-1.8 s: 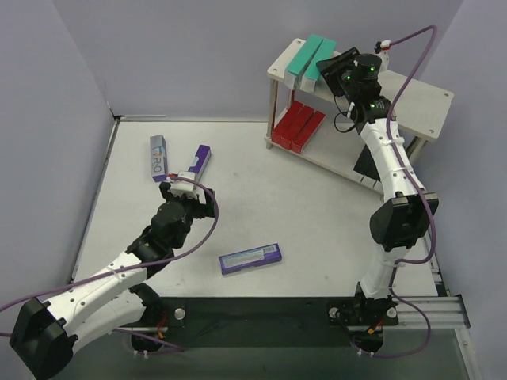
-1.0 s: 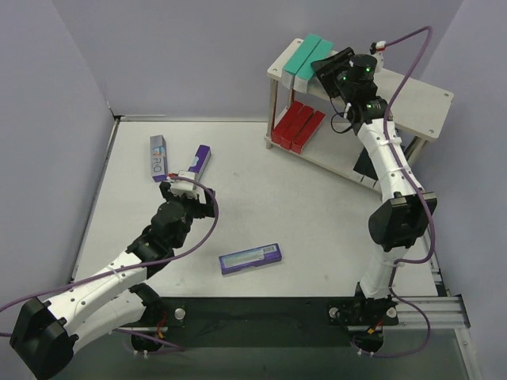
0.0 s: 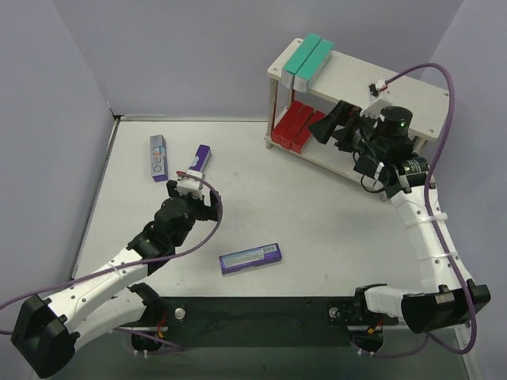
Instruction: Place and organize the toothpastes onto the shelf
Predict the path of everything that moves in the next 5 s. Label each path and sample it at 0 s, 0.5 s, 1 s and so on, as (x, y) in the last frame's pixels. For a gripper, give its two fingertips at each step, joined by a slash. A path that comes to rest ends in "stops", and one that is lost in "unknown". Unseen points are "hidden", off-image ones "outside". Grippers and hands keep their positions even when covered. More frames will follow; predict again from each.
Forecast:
purple toothpaste box: (250, 259) (250, 259) (250, 259) (251, 257) (255, 240) (262, 229) (260, 228) (276, 202) (333, 138) (384, 100) (400, 95)
left gripper: (171, 181)/(215, 192) (161, 185)/(206, 198) (146, 190)/(193, 195) (129, 192)/(176, 187) (131, 191)/(178, 187) (133, 191)/(179, 187) (135, 191)/(181, 188) (135, 191)/(182, 188) (137, 190)/(182, 188) (135, 189)/(180, 186) (132, 189)/(177, 184)
right gripper: (311, 128)/(335, 140) (268, 212)/(282, 238) (242, 247)/(270, 257) (248, 248)/(256, 264) (256, 232)/(264, 251) (261, 228)/(272, 247) (255, 244)/(266, 259) (270, 220)/(284, 235) (316, 163)/(333, 177) (359, 117)/(374, 135) (380, 98)/(385, 122)

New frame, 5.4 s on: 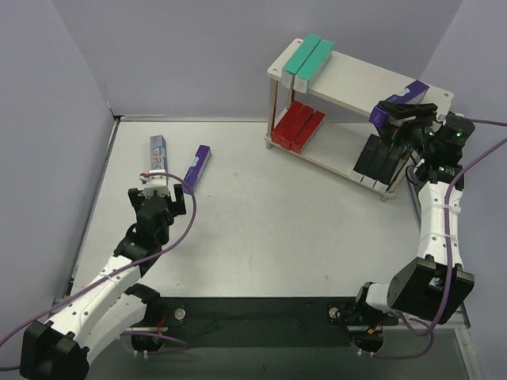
purple toothpaste box: (399, 104) (402, 106) (402, 106) (402, 106) hidden (403, 106) hidden hidden (425, 105) stops
left gripper: (132, 189)/(177, 184) (132, 189)/(177, 184) (132, 190)/(177, 184) (138, 189)/(184, 186) (139, 189)/(184, 187) (141, 189)/(187, 188) stops
right gripper: (380, 104)/(384, 129) (387, 101)/(386, 138) (384, 108)/(397, 153) (374, 128)/(394, 154) (371, 84)/(381, 105) (377, 93)/(385, 101) (387, 98)/(394, 106) (400, 100)/(406, 107) (411, 99)/(416, 106) (417, 98)/(421, 105) (419, 98)/(423, 105)

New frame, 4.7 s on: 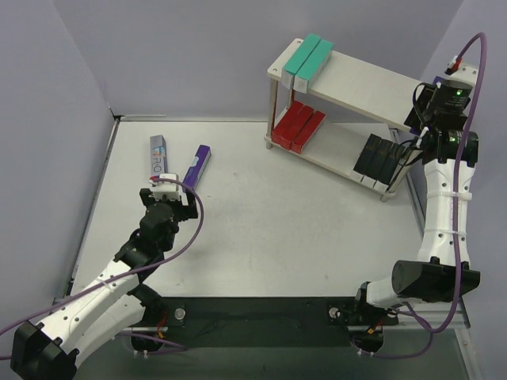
purple toothpaste box: (196, 169) (196, 169) (196, 169) (196, 169) (196, 169) (196, 169) (196, 169) (196, 169) (197, 171) (199, 178) (208, 185)
left gripper: (144, 189)/(190, 190) (144, 189)/(190, 190) (145, 189)/(191, 190) (145, 189)/(191, 190) (145, 189)/(191, 190) (147, 188)/(193, 190) (157, 176)/(201, 178) (170, 145)/(210, 147) (182, 135)/(216, 135) (188, 158)/(211, 157) (197, 177)/(214, 174)
right gripper: (418, 98)/(422, 105) (419, 98)/(423, 105) (420, 98)/(424, 105) (421, 98)/(426, 105) (419, 98)/(429, 109) (406, 122)/(431, 131) (387, 158)/(410, 172) (348, 200)/(371, 210) (322, 222)/(345, 229) (301, 238)/(322, 238) (275, 249)/(299, 231)

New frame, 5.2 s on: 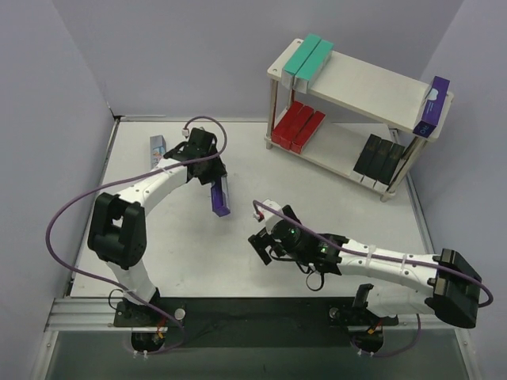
purple toothpaste box: (219, 188) (232, 197) (233, 199) (233, 199) (233, 200) (246, 191) (293, 147) hidden hidden (398, 109) (398, 109)
left gripper: (207, 182)/(224, 176) (221, 188)/(239, 179) (221, 191)/(241, 181) (220, 191)/(241, 181) (216, 192)/(243, 181) (185, 169)/(214, 154) (150, 127)/(172, 151) (143, 162)/(177, 170) (146, 180)/(186, 179) (155, 180)/(195, 182) (155, 180)/(196, 183)
right gripper: (257, 248)/(288, 210) (237, 240)/(269, 199) (221, 238)/(248, 202) (222, 219)/(242, 205) (224, 212)/(241, 205) (237, 201)/(255, 194) (281, 156)/(303, 151) (349, 102)/(388, 104) (380, 85)/(418, 89) (385, 93)/(409, 96) (375, 92)/(411, 93)

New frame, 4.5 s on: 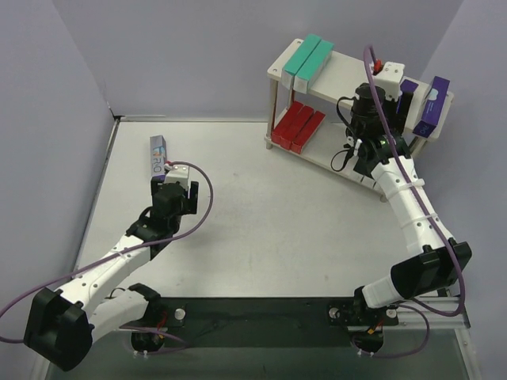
purple toothpaste box: (398, 109) (398, 109) (397, 109) (396, 110) (395, 112) (401, 106) (404, 103) hidden (407, 101) (408, 101) (411, 101)
left gripper: (154, 180)/(195, 182) (155, 180)/(196, 183) (156, 181)/(197, 183) (158, 181)/(198, 184) (162, 182)/(201, 186) stops
right gripper: (385, 93)/(409, 96) (375, 92)/(411, 94) (366, 91)/(413, 91) (358, 94)/(414, 92) (357, 112)/(408, 102) (363, 103)/(412, 94) (366, 92)/(417, 82) (367, 78)/(418, 66) (370, 67)/(408, 56) (375, 68)/(408, 60) (390, 65)/(413, 61)

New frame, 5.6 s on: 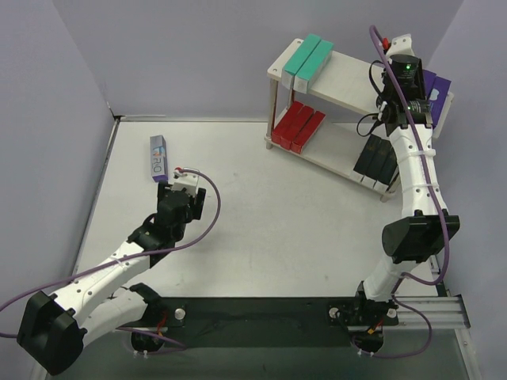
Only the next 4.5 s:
purple and silver toothpaste box: (158, 158) (158, 158) (158, 158) (158, 158) (158, 158) (158, 158) (158, 158) (160, 159) (167, 164) (203, 168)
left gripper: (162, 183)/(203, 189) (162, 183)/(203, 189) (162, 183)/(204, 189) (162, 183)/(204, 189) (152, 171)/(193, 170) (140, 147)/(180, 140) (138, 144)/(174, 138) (147, 162)/(173, 161) (155, 170)/(174, 164) (194, 177)/(209, 168)
right gripper: (399, 65)/(420, 61) (400, 65)/(421, 61) (395, 66)/(418, 62) (376, 67)/(418, 56) (352, 96)/(403, 83) (341, 168)/(377, 164) (335, 201)/(359, 204) (332, 207)/(355, 210) (327, 213)/(349, 214) (300, 223)/(323, 223)

